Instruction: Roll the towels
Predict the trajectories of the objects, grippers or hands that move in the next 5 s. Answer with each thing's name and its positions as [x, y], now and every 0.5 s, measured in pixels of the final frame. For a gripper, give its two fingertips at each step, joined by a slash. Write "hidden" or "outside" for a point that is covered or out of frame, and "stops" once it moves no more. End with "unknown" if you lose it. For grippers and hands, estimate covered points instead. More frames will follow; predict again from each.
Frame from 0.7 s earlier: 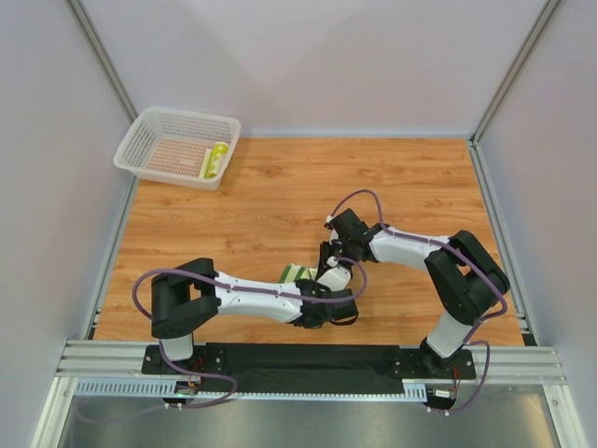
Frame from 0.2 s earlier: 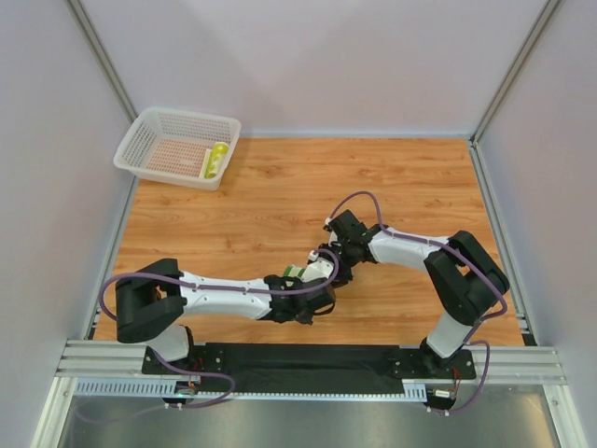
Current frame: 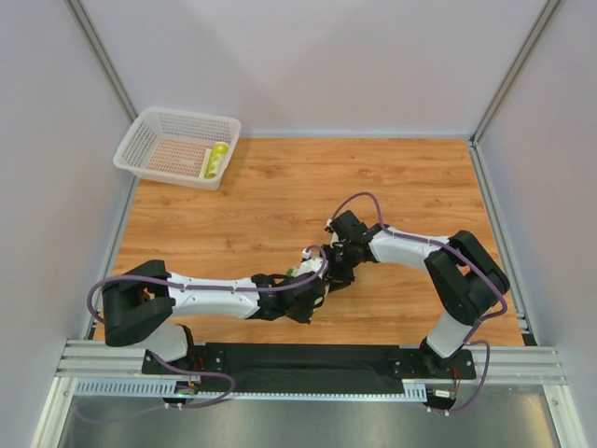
green-patterned pale yellow towel: [305, 289] [307, 292] [307, 295] [305, 294] [303, 293] [301, 290] [299, 287] [299, 287] [300, 286] [295, 276] [265, 211]
robot's left gripper: [308, 312]/[310, 313] [304, 311]/[306, 312] [299, 312]/[301, 312] [297, 309]/[299, 308] [298, 308]/[299, 307] [298, 308]/[300, 307] [279, 298]/[294, 295] [278, 278]/[302, 285] [291, 287]/[301, 290] [295, 284]/[295, 284] [271, 226]/[271, 226]
robot's right gripper: [317, 289]/[325, 291] [323, 284]/[340, 287] [338, 265]/[356, 269] [327, 280]/[344, 285] [313, 284]/[326, 288] [310, 283]/[316, 284] [313, 278]/[315, 279] [313, 278]/[315, 278] [314, 278]/[317, 279] [308, 273]/[329, 274] [336, 238]/[359, 244]

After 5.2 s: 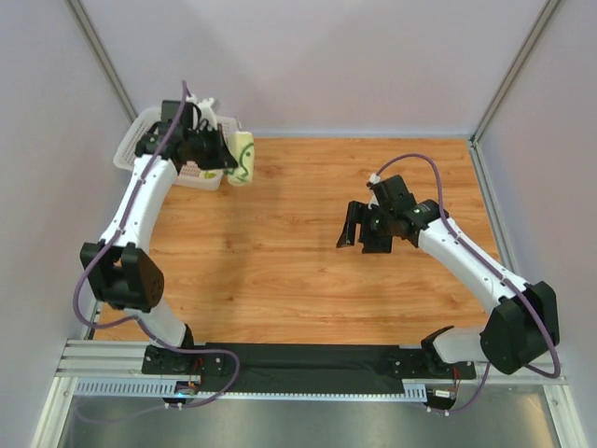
green-patterned pale yellow towel: [241, 159] [200, 137] [202, 155] [202, 156] [200, 157] [194, 158] stops
robot's left gripper: [236, 165]/[236, 165] [192, 136]/[192, 136] [201, 161]/[201, 161] [199, 162]/[199, 162] [188, 168]/[197, 165] [179, 172]/[191, 167] [176, 165]/[187, 160] [167, 156]/[181, 151] [161, 164]/[182, 158] [153, 201]/[185, 201] [154, 250]/[180, 238]
robot's right gripper: [339, 245]/[362, 250] [340, 255]/[363, 259] [335, 259]/[357, 263] [333, 258]/[356, 262] [332, 255]/[354, 258] [333, 254]/[356, 257] [334, 252]/[357, 255] [335, 248]/[358, 251] [332, 248]/[355, 250] [330, 254]/[352, 254] [339, 255]/[366, 252]

